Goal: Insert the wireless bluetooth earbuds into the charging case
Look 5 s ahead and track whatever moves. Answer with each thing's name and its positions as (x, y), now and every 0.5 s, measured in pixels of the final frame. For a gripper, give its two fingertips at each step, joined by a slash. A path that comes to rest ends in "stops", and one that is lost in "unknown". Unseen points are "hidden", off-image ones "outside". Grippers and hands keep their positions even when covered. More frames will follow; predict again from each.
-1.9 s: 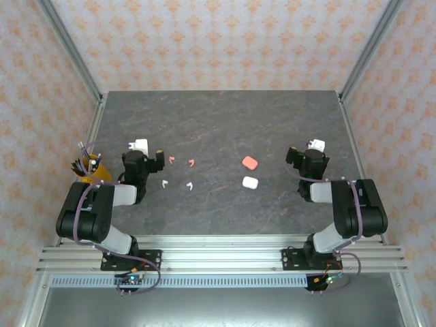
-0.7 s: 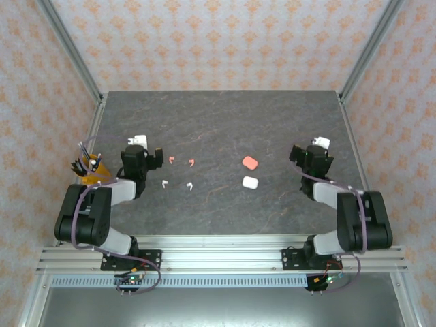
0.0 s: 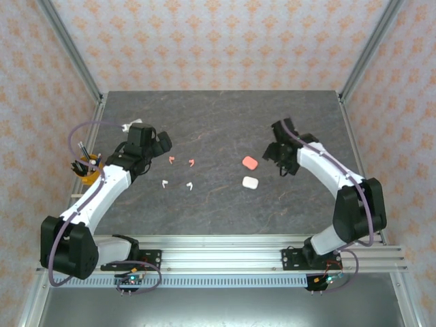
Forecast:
white charging case: (250, 183) (250, 183) (250, 183) (250, 183) (249, 183) (237, 178) (229, 172) (228, 168) (228, 167) (228, 166) (227, 160)
robot's left gripper: (140, 149)/(163, 139) (154, 150)/(176, 138) (169, 155)/(191, 145) (174, 155)/(195, 145) (177, 157)/(198, 145) (189, 162)/(205, 146) (203, 172)/(218, 161) (215, 172)/(226, 167) (218, 170)/(227, 166) (222, 167)/(228, 164) (223, 165)/(227, 164)
robot's right gripper: (271, 157)/(289, 167) (246, 175)/(265, 183) (243, 179)/(262, 185) (242, 179)/(260, 184) (244, 180)/(257, 184) (236, 173)/(245, 180) (228, 166)/(236, 176) (225, 162)/(233, 172) (224, 161)/(231, 171) (224, 161)/(231, 171) (224, 156)/(234, 170)

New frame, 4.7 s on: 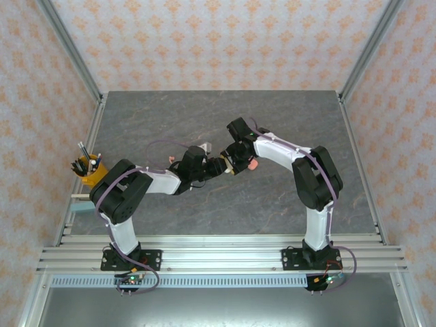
white charging case: (228, 166) (226, 156) (225, 148) (225, 145) (224, 144) (225, 141) (225, 141) (224, 140) (225, 137) (228, 133) (230, 129)
robot's left gripper: (222, 167)/(227, 165) (222, 166)/(225, 165) (220, 145)/(223, 145) (222, 143)/(225, 143) (221, 141)/(223, 141) (221, 140)/(224, 140) (221, 140)/(224, 140) (222, 138)/(224, 138) (223, 136)/(225, 135) (227, 131)/(228, 131) (229, 127)/(230, 127)
robot's right gripper: (225, 161)/(231, 170) (233, 141)/(244, 157) (232, 139)/(245, 144) (229, 145)/(240, 150) (244, 146)/(253, 152) (238, 135)/(245, 141) (227, 139)/(234, 145) (230, 142)/(237, 148) (239, 143)/(246, 149) (242, 137)/(246, 142) (237, 132)/(240, 137)

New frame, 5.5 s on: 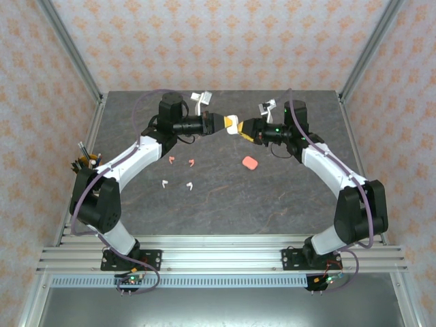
white charging case: (232, 125) (234, 124) (235, 124) (237, 124) (226, 138) (221, 142) (219, 141) (220, 142) (220, 142) (220, 142) (207, 129)
robot's left gripper: (230, 123)/(231, 123) (230, 124)/(232, 123) (230, 123)/(231, 123) (207, 121)/(219, 118) (205, 132)/(215, 133) (210, 140)/(215, 140) (215, 145)/(218, 144) (218, 148)/(219, 147) (219, 147)/(219, 147) (219, 147)/(219, 147) (207, 134)/(207, 134)
robot's right gripper: (236, 129)/(238, 132) (237, 130)/(238, 132) (237, 131)/(237, 131) (243, 130)/(243, 130) (235, 141)/(235, 141) (229, 142)/(229, 142) (226, 143)/(226, 143) (226, 144)/(226, 144) (226, 145)/(226, 145) (226, 144)/(226, 144) (239, 126)/(249, 125)

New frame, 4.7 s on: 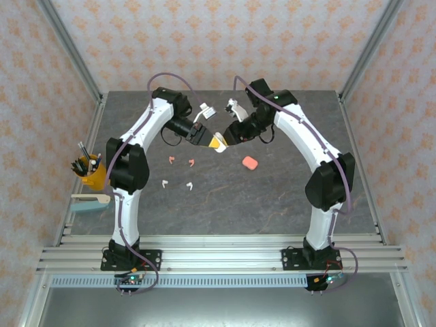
white charging case: (220, 142) (199, 120) (223, 128) (247, 136) (218, 126) (189, 118) (158, 113) (128, 107) (110, 104) stops
robot's left gripper: (219, 147)/(219, 146) (199, 124)/(198, 124) (201, 121)/(201, 122) (245, 137)/(247, 138) (220, 111)/(225, 113) (184, 122)/(189, 124) (151, 118)/(156, 118) (119, 109)/(125, 108) (112, 105)/(117, 104) stops
robot's right gripper: (224, 143)/(230, 142) (244, 123)/(255, 124) (246, 124)/(257, 129) (264, 119)/(276, 125) (272, 129)/(284, 136) (238, 154)/(251, 158) (197, 158)/(210, 161) (170, 172)/(182, 175) (165, 180)/(178, 182) stops

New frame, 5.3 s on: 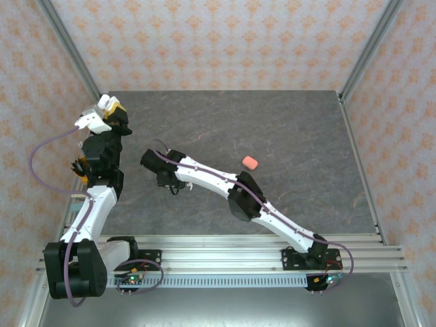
white charging case: (108, 104) (108, 104) (108, 104) (108, 105) (109, 105) (115, 107) (120, 109) (141, 119) (184, 141) (199, 126) (213, 111)
robot's left gripper: (111, 106)/(116, 104) (111, 106)/(116, 104) (112, 107)/(117, 105) (112, 107)/(116, 105) (112, 107)/(116, 105) (113, 107)/(118, 106) (119, 110)/(124, 109) (146, 118)/(151, 118) (186, 143)/(190, 147) (203, 140)/(207, 144) (213, 113)/(218, 117)
robot's right gripper: (167, 183)/(178, 183) (169, 182)/(178, 183) (170, 182)/(179, 184) (173, 184)/(181, 185) (174, 184)/(181, 185) (176, 184)/(180, 184) (178, 174)/(182, 175) (196, 153)/(201, 153) (219, 140)/(224, 141) (232, 110)/(238, 111) (236, 95)/(241, 96)

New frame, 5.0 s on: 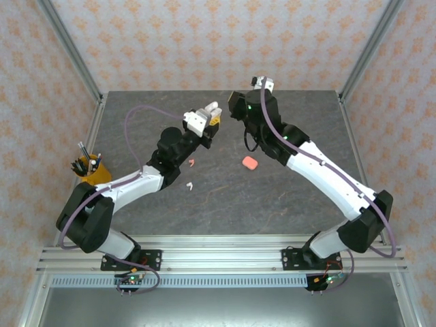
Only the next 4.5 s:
white charging case: (213, 111) (220, 103) (219, 99) stops
robot's left gripper: (213, 114)/(218, 117) (220, 105)/(225, 108) (221, 102)/(226, 105) (221, 97)/(227, 101) stops
robot's right gripper: (236, 95)/(241, 96) (230, 90)/(235, 92) (226, 92)/(231, 94) (224, 91)/(228, 93) (223, 90)/(227, 92) (222, 91)/(226, 92) (221, 94)/(225, 95) stops

